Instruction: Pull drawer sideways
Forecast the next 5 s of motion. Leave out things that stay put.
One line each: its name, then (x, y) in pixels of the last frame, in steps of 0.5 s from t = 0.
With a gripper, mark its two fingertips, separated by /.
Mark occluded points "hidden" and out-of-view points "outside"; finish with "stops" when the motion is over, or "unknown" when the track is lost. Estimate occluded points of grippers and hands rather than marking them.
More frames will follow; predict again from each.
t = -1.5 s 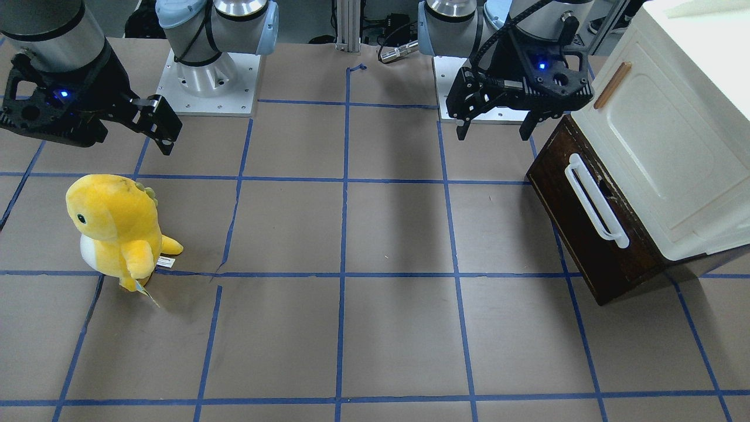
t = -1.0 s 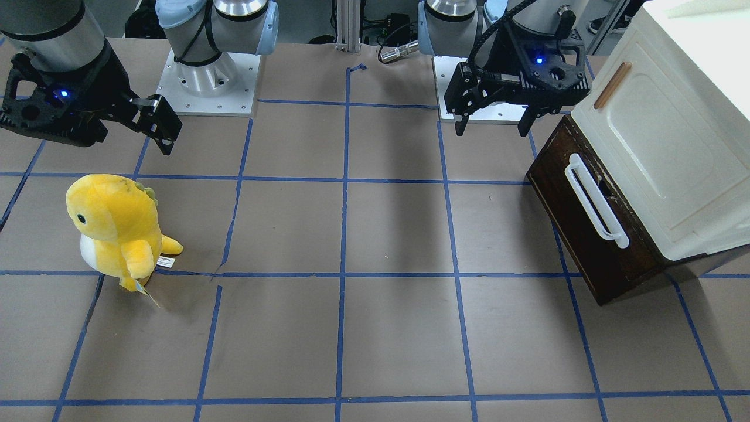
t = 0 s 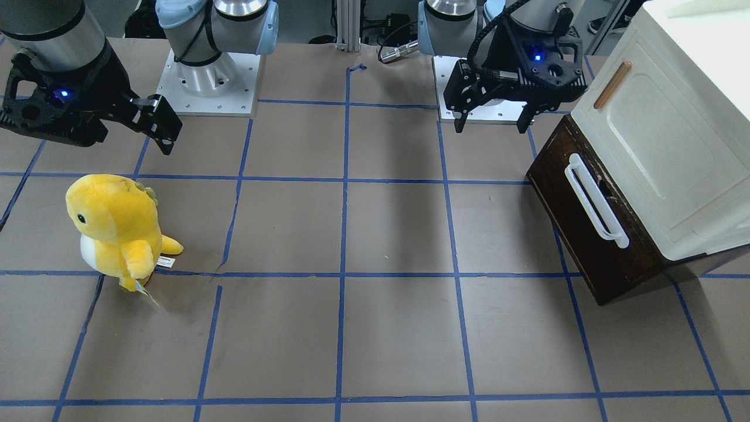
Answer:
robot's left gripper: (517, 130)/(460, 130) (516, 129)/(460, 129) (516, 129)/(459, 129) (516, 129)/(459, 129) (514, 133)/(458, 133) (481, 161)/(431, 168) (477, 181)/(433, 190) (507, 175)/(469, 186) (548, 178)/(514, 187) (585, 180)/(550, 186) (595, 181)/(562, 186)

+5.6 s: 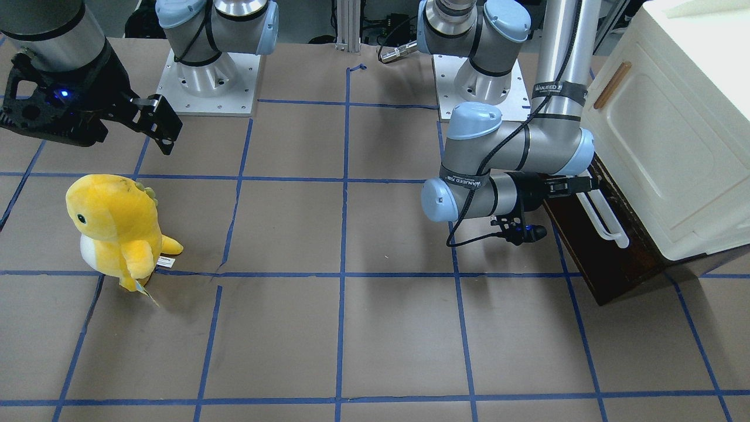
dark brown drawer with white handle: (645, 199) (644, 199) (643, 199) (642, 199) (633, 201) (626, 203) (620, 204) (613, 206) (608, 207) stops
robot's left gripper: (598, 182)/(573, 187) (599, 182)/(581, 186) (592, 184)/(579, 187) (587, 185)/(577, 187) (578, 187)/(569, 189) (572, 188)/(563, 190) (566, 189)/(557, 191) (559, 190)/(550, 191) (553, 190)/(544, 191) stops

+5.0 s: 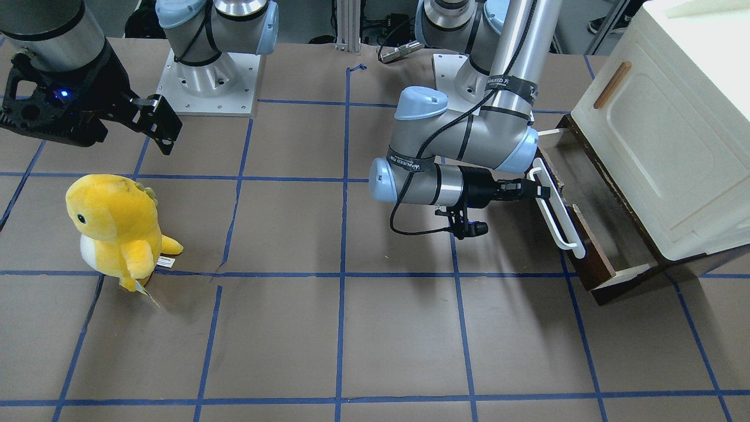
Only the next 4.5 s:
dark brown drawer with white handle: (604, 207) (598, 208) (593, 209) (590, 210) stops
robot's left gripper: (550, 194)/(542, 195) (544, 195)/(536, 197) (538, 195)/(530, 196) (535, 195)/(527, 196) (537, 188)/(509, 199) (515, 172)/(473, 189) (488, 143)/(435, 157) (493, 127)/(436, 129) (519, 127)/(462, 124) (520, 123)/(463, 120)

